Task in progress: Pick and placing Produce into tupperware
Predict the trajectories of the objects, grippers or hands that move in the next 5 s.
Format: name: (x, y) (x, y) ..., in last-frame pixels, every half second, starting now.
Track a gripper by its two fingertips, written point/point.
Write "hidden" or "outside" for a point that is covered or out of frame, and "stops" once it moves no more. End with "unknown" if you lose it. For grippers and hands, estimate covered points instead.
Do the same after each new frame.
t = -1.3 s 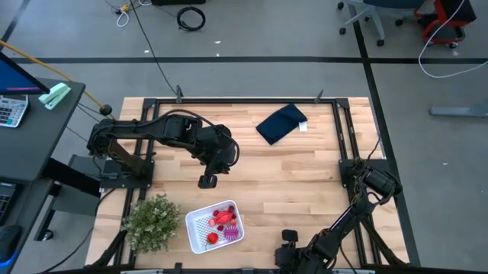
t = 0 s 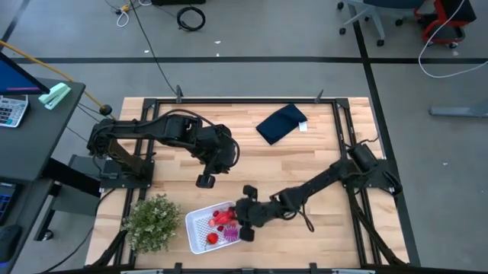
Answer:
robot's left gripper: (229, 170)/(228, 173) (231, 170)/(230, 173) (232, 169)/(231, 172) (208, 161)/(208, 163) (178, 149)/(178, 152) (194, 169)/(194, 171) (186, 164)/(185, 166) (190, 168)/(189, 171) (191, 170)/(191, 172) stops
robot's right gripper: (229, 217)/(230, 210) (229, 219)/(230, 208) (240, 210)/(241, 196) (279, 198)/(279, 184) (289, 202)/(290, 188) (290, 207)/(285, 194) (303, 189)/(298, 177) (310, 187)/(304, 175) (310, 183)/(305, 171) stops

